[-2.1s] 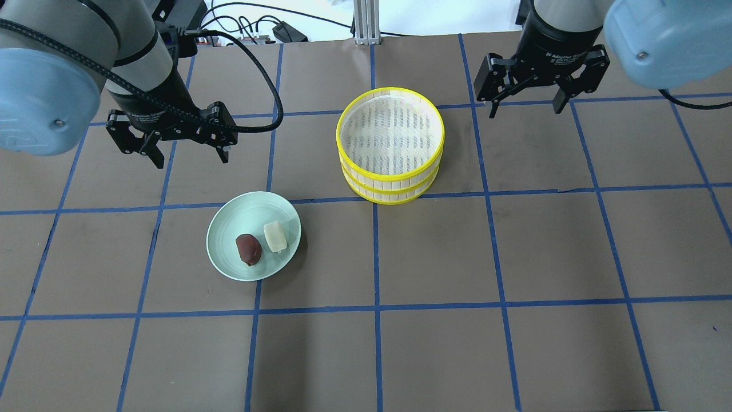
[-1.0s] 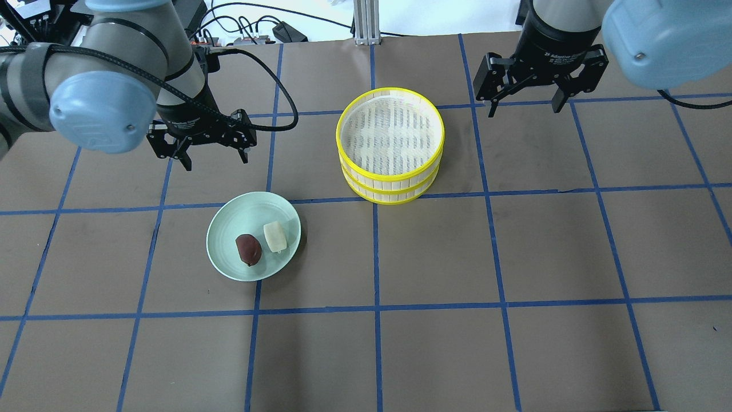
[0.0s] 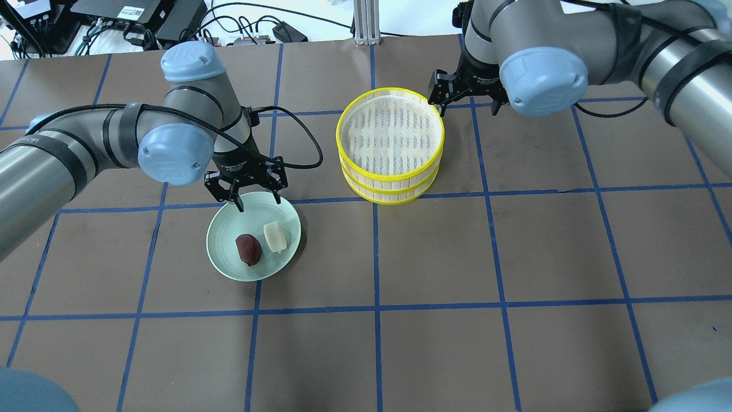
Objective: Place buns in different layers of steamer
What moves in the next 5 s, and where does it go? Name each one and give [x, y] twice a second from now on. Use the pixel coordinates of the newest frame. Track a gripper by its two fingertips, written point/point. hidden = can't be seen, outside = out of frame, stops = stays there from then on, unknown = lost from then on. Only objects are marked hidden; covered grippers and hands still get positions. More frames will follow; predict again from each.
yellow-rimmed steamer layer: [390, 138] [390, 138] [390, 138] [390, 138] [396, 132] [428, 120] [480, 114] [503, 115] [508, 117] stops
white bun: [276, 236] [276, 236] [276, 236] [276, 236] [276, 236] [276, 236] [277, 234] [273, 211] [287, 174] [315, 138] [336, 120]
robot's left gripper: [246, 211]/[279, 203] [257, 218]/[285, 210] [259, 223]/[287, 215] [261, 227]/[289, 220] [261, 234]/[288, 226] [267, 234]/[284, 229] [269, 231]/[283, 228] [270, 212]/[274, 211] [264, 157]/[267, 156] [299, 114]/[301, 112] [356, 116]/[359, 115]
robot's right gripper: [440, 112]/[486, 112] [423, 123]/[465, 125] [423, 130]/[457, 133] [434, 134]/[447, 134] [442, 130]/[445, 130] [472, 113]/[476, 113] [539, 102]/[543, 101] [559, 101]/[563, 101] stops

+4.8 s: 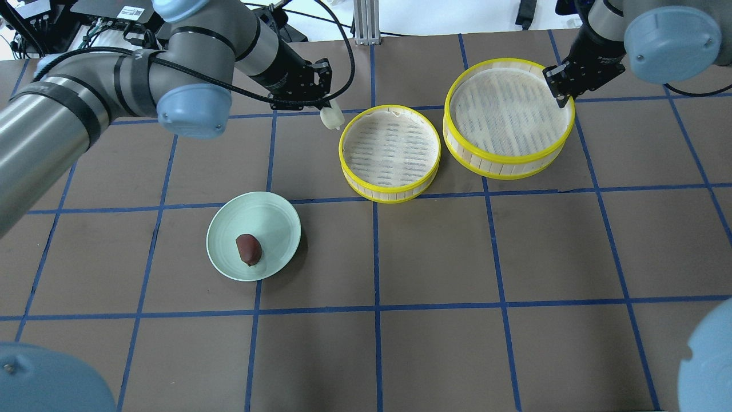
yellow-rimmed steamer layer: [509, 119] [509, 119] [509, 120] [509, 120] [501, 117] [459, 119] [419, 120] [394, 124] [386, 131] stops
white bun: [332, 116] [343, 126] [354, 137] [361, 144] [359, 144] [359, 144] hidden hidden hidden hidden hidden
robot's left gripper: [335, 110]/[338, 109] [373, 127]/[376, 125] [367, 137]/[387, 125] [359, 132]/[391, 113] [311, 139]/[351, 126] [243, 150]/[286, 140] [225, 196]/[267, 185] [227, 226]/[268, 216] [230, 237]/[271, 227] [232, 245]/[272, 236] [241, 245]/[266, 239]
robot's right gripper: [560, 103]/[564, 103] [560, 104]/[564, 104] [560, 105]/[564, 104] [560, 104]/[564, 104] [555, 105]/[559, 105] [516, 109]/[520, 109] [470, 119]/[474, 119] [444, 123]/[448, 124] [437, 131]/[441, 131] stops

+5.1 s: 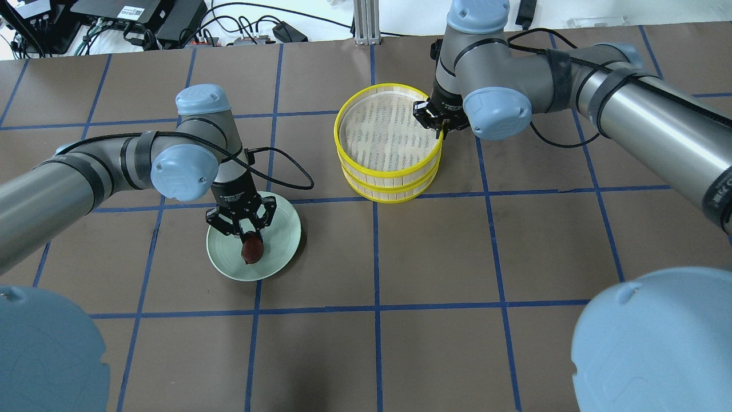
brown bun: [252, 247] [244, 221] [240, 181] [249, 159] [288, 129] [328, 115] [365, 113] [384, 119] [384, 120] [405, 111] [407, 110]
robot's left gripper: [245, 245]/[263, 240] [242, 218]/[249, 216] [239, 174]/[244, 173] [244, 156]/[248, 154] [280, 126]/[284, 124] [321, 106]/[324, 102] [366, 109]/[369, 105] [379, 116]/[382, 111] [371, 122]/[387, 99] [349, 118]/[378, 85] [290, 132]/[331, 111]
robot's right gripper: [439, 134]/[442, 135] [439, 135]/[443, 136] [439, 136]/[443, 136] [434, 135]/[448, 136] [442, 111]/[483, 115] [497, 107]/[548, 106] [514, 109]/[568, 106] [502, 111]/[559, 109] stops

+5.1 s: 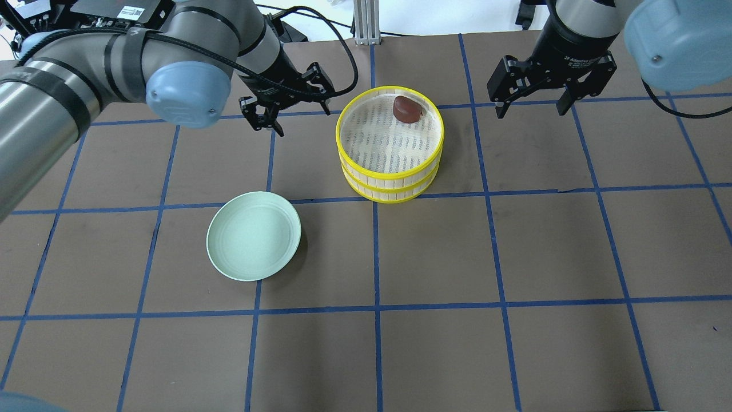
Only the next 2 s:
robot's left gripper: [283, 133]/[325, 114] [217, 144]/[267, 135] [184, 168]/[240, 162] [179, 172]/[236, 166] [176, 173]/[234, 167]

